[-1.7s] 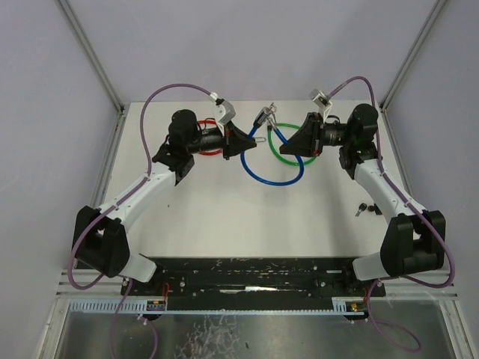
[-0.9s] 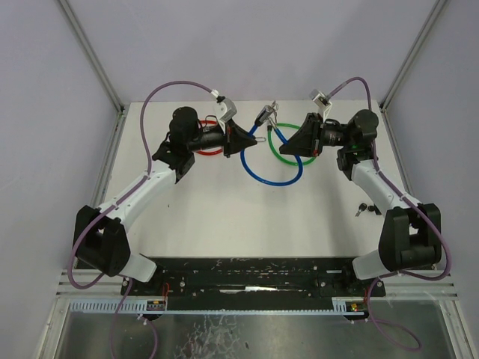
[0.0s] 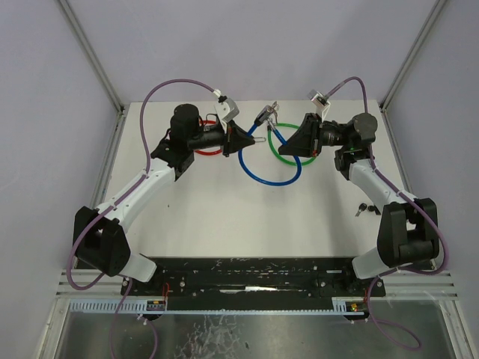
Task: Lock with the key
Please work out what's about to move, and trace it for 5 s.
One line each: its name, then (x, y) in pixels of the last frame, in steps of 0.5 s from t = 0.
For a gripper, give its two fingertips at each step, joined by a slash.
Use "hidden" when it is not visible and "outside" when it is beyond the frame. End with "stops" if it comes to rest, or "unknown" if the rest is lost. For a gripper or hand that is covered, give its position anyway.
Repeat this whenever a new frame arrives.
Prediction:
blue cable lock: (269, 147) (269, 148) (269, 151) (269, 152) (269, 152) (271, 151) (268, 150) (266, 135) (258, 136) (262, 169) (264, 172)
silver keys on a ring: (275, 109) (277, 111) (276, 115) (277, 118) (280, 120) (278, 116) (276, 115) (269, 101) (264, 104) (290, 151) (295, 155)
robot's left gripper: (254, 138)/(255, 139) (254, 138)/(255, 140) (253, 142)/(254, 144) (252, 145)/(253, 147) (251, 141)/(252, 143) (254, 143)/(254, 145) (253, 145)/(253, 147) (253, 126)/(253, 129) (246, 123)/(247, 125) (256, 157)/(256, 158) (257, 161)/(257, 163)
robot's right gripper: (280, 150)/(279, 149) (279, 150)/(279, 149) (280, 153)/(279, 152) (280, 154)/(279, 153) (283, 154)/(282, 153) (284, 149)/(284, 149) (280, 148)/(280, 147) (279, 127)/(278, 125) (269, 132)/(270, 130) (277, 172)/(278, 171) (277, 174)/(278, 172)

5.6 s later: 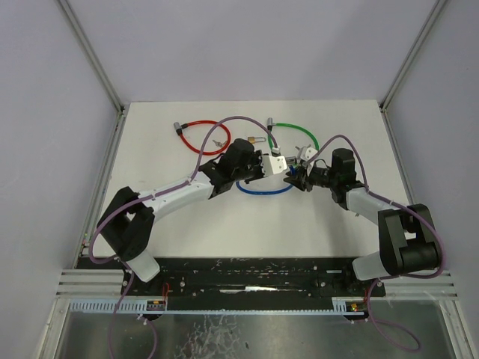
robot's right gripper: (284, 179)/(286, 174) (289, 182)/(294, 171) (308, 185)/(311, 170) (309, 164)/(312, 156) (304, 154)/(306, 150) (300, 155)/(301, 153) (300, 154)/(302, 152) (299, 153)/(299, 153) (299, 158)/(299, 158) (302, 162)/(302, 162) (303, 161)/(301, 151)

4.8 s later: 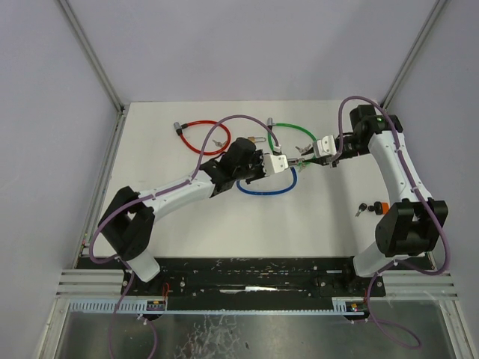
blue cable lock: (266, 176) (266, 176) (266, 176) (266, 176) (266, 176) (266, 176) (266, 179) (266, 184) (261, 187) (247, 184) (224, 174)
silver keys on a ring: (302, 162) (301, 162) (301, 161) (301, 161) (301, 161) (301, 161) (301, 160) (302, 159) (301, 158) (300, 158) (293, 168)
robot's left gripper: (263, 167)/(264, 168) (263, 166)/(263, 168) (263, 166)/(263, 168) (263, 166)/(264, 168) (262, 167)/(263, 169) (262, 168)/(262, 170) (265, 165)/(266, 167) (266, 164)/(267, 166) (258, 167)/(259, 168) (243, 167)/(244, 169) (197, 172)/(198, 171)
robot's right gripper: (302, 161)/(301, 156) (303, 161)/(301, 151) (301, 162)/(300, 156) (300, 160)/(299, 159) (299, 159)/(299, 158) (299, 159)/(299, 159) (304, 155)/(304, 155) (305, 153)/(305, 153) (299, 154)/(299, 154) (305, 147)/(305, 147) (292, 160)/(292, 160)

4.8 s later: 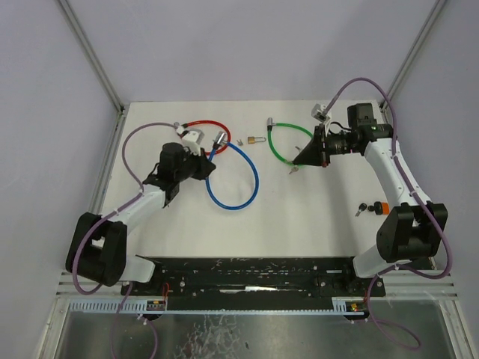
blue cable lock: (232, 173) (208, 175) (184, 178) (173, 179) stops
silver keys on a ring: (294, 168) (290, 167) (287, 166) (283, 166) (278, 168) (273, 173) (272, 174) (271, 175) (255, 175) (234, 174) hidden
robot's left gripper: (214, 164)/(215, 164) (165, 177)/(166, 176) (147, 187)/(158, 168) (153, 176)/(166, 160) (238, 168)/(251, 182) (269, 167)/(275, 182) (277, 176)/(278, 181) (278, 180)/(278, 181) (271, 182)/(271, 183) (212, 167)/(212, 167) (183, 173)/(183, 173)
robot's right gripper: (294, 161)/(294, 161) (289, 161)/(289, 161) (288, 159)/(288, 159) (283, 162)/(283, 162) (281, 161)/(281, 161) (275, 169)/(275, 169) (274, 171)/(274, 171) (274, 172)/(274, 172) (275, 173)/(274, 167) stops

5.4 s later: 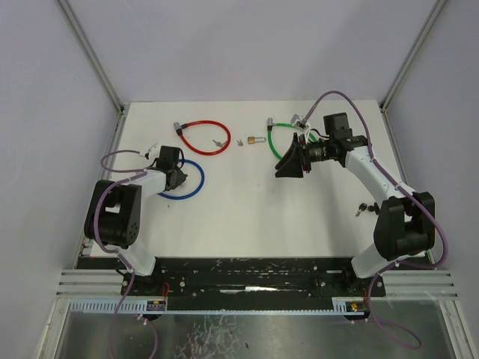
small brass padlock: (256, 140) (256, 140) (256, 140) (256, 140) (256, 140) (256, 140) (256, 140) (256, 140) (255, 141) (255, 145) (248, 151)
robot's left gripper: (178, 180)/(180, 178) (172, 181)/(186, 170) (175, 167)/(193, 157) (207, 154)/(229, 159) (219, 136)/(237, 144) (192, 158)/(212, 161) (186, 161)/(207, 162) stops
robot's right gripper: (275, 175)/(275, 168) (276, 175)/(276, 167) (286, 170)/(289, 159) (298, 148)/(310, 127) (283, 134)/(290, 119) (264, 149)/(261, 131) (255, 142)/(256, 129) (251, 142)/(254, 130) (250, 146)/(252, 138) (253, 151)/(253, 145) (244, 158)/(244, 150)

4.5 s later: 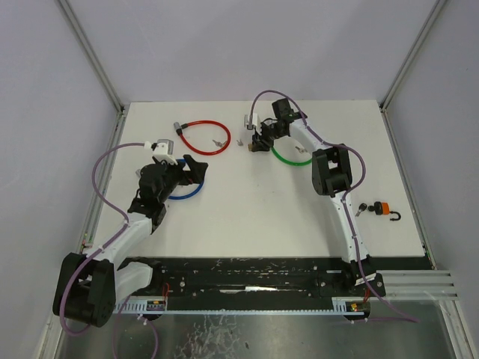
small brass padlock: (255, 146) (247, 152) stops
orange padlock with black keys: (380, 210) (380, 210) (380, 210) (380, 210) (380, 210) (380, 210) (380, 210) (380, 210) (380, 210) (376, 209) (340, 201)
robot's left gripper: (186, 161)/(206, 162) (185, 160)/(206, 161) (183, 160)/(204, 161) (182, 162)/(203, 162) (182, 161)/(203, 162) (189, 163)/(208, 164) (200, 164)/(216, 165) (206, 164)/(220, 163) stops
robot's right gripper: (252, 151)/(253, 145) (243, 159)/(243, 150) (245, 152)/(247, 139) (276, 152)/(282, 142) (281, 157)/(289, 148) (322, 163)/(332, 153) (367, 200)/(382, 191) (385, 219)/(399, 211) (386, 214)/(399, 205) (384, 213)/(389, 208) (348, 205)/(349, 203)

